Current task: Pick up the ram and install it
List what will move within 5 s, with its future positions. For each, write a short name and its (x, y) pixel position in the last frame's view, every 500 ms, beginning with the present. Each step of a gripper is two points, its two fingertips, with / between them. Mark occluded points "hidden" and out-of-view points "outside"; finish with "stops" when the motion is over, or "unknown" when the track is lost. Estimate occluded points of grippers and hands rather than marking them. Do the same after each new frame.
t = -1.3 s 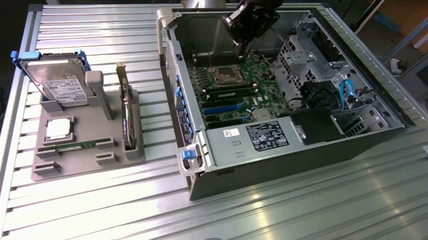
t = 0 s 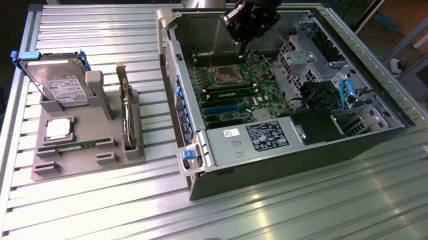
gripper: (239, 49)/(239, 49) (241, 49)/(241, 49) (241, 48)/(241, 48) (241, 48)/(241, 48) (241, 48)/(241, 48) (241, 48)/(241, 48) (241, 48)/(241, 48) (241, 48)/(241, 48) (241, 48)/(241, 48) (244, 47)/(244, 47) (250, 47)/(250, 47)

